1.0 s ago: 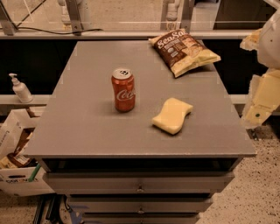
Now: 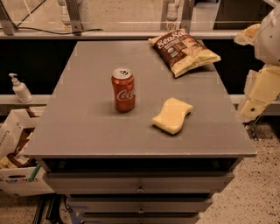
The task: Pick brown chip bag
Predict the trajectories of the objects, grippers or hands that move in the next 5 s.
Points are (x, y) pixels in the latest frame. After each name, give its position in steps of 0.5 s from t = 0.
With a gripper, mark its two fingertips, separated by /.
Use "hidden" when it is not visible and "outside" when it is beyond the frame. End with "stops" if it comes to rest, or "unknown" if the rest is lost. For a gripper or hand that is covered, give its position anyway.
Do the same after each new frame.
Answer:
robot gripper: (240, 119)/(235, 40) (231, 110)/(234, 37) (223, 101)/(232, 33) (216, 94)/(232, 31) (212, 89)/(232, 33) (208, 84)/(232, 34) (201, 77)/(228, 34) (195, 73)/(223, 34) (191, 70)/(218, 35) (189, 69)/(215, 37) (187, 70)/(212, 42)

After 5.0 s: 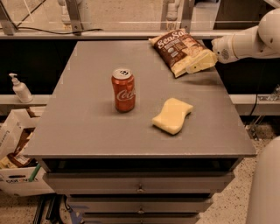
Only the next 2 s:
brown chip bag: (183, 52) (181, 51) (179, 50) (179, 44) (177, 37)
robot gripper: (187, 70)/(212, 42) (186, 66)/(203, 45) (184, 62)/(193, 47) (179, 52)/(185, 44) (175, 39)/(181, 32)

